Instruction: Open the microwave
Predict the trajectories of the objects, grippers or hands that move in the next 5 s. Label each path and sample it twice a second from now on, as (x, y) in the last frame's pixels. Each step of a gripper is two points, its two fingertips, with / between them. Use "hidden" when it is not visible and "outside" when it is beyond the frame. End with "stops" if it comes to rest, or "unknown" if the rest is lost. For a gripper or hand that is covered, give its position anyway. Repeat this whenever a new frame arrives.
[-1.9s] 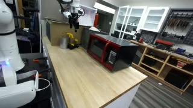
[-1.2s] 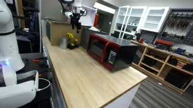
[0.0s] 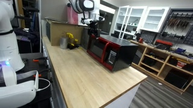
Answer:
red microwave door: (98, 48) (98, 48) (98, 48) (98, 48) (98, 48) (98, 48) (97, 48) (95, 49) (93, 49) stops
gripper: (96, 41)/(90, 40) (105, 43)/(99, 43) (111, 50)/(103, 49) (109, 50)/(103, 48) (109, 50)/(104, 48) (107, 49)/(105, 49) (106, 49)/(104, 48) (98, 49)/(97, 48) (87, 47)/(83, 45) (85, 35)/(79, 33) (94, 32)/(88, 30)

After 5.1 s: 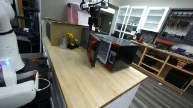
red microwave door: (93, 49) (93, 49) (93, 49) (93, 49) (87, 49) (79, 46) (75, 43) (76, 44) (77, 45) (75, 43) (74, 42)
gripper: (96, 32)/(91, 31) (105, 37)/(102, 35) (108, 40)/(105, 38) (101, 42)/(99, 40) (94, 41)/(93, 39) (84, 38)/(82, 36) (83, 32)/(79, 30) (84, 33)/(77, 31) (83, 41)/(75, 40) stops

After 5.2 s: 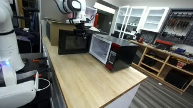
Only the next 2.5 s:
gripper: (84, 41)/(77, 40) (82, 40)/(77, 39) (84, 36)/(79, 35) (91, 26)/(87, 26) (91, 20)/(86, 19) (91, 20)/(86, 20)

